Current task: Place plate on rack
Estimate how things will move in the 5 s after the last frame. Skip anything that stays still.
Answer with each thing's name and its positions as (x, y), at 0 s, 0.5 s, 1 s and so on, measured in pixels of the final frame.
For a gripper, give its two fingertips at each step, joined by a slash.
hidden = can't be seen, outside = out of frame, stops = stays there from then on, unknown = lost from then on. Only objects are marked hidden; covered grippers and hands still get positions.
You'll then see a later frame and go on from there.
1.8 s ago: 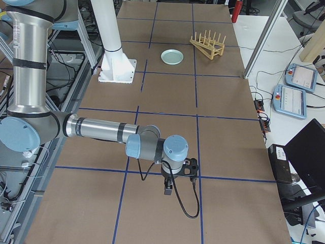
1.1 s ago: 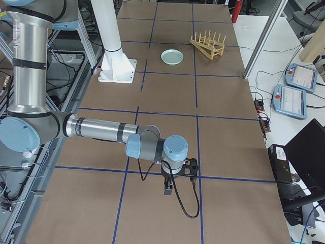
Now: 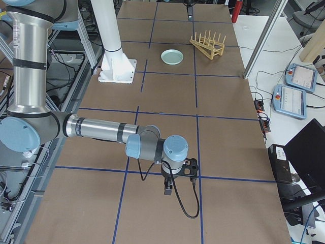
pale green plate: (172, 57) (172, 57) (172, 57) (172, 57) (172, 57) (172, 57) (172, 57) (172, 57) (172, 57) (173, 53) (175, 48)
robot's left gripper: (189, 19)/(189, 23) (182, 35)/(182, 40) (175, 50)/(175, 56) (171, 56)/(171, 63) (171, 59)/(171, 65) (171, 61)/(171, 67) (171, 63)/(171, 67) (170, 64)/(170, 67) (169, 65)/(169, 68) (169, 66)/(168, 66) (174, 53)/(174, 53)

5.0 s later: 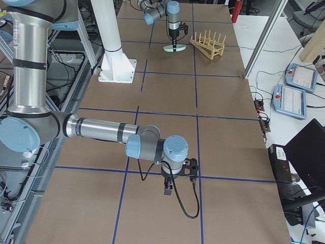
pale green plate: (175, 48) (188, 27) (200, 8) (206, 10) (213, 13) (219, 15) (220, 21) (221, 25) (221, 27) (220, 30) (218, 33)
robot's left gripper: (174, 53)/(174, 53) (191, 25)/(191, 25) (201, 9)/(201, 9) (209, 6)/(209, 6) (215, 8)/(215, 8) (221, 9)/(221, 9) (221, 16)/(221, 15) (222, 19)/(222, 19) (222, 22)/(222, 21) (220, 26)/(220, 25) (219, 28)/(219, 28)

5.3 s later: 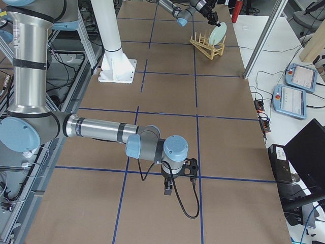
robot's left gripper: (219, 29)/(219, 29) (217, 31)/(219, 30) (215, 31)/(218, 26) (212, 24)/(214, 22) (207, 14)/(207, 16) (207, 5)/(204, 11) (198, 2)/(196, 7) outside/(185, 2) outside/(181, 2) stops

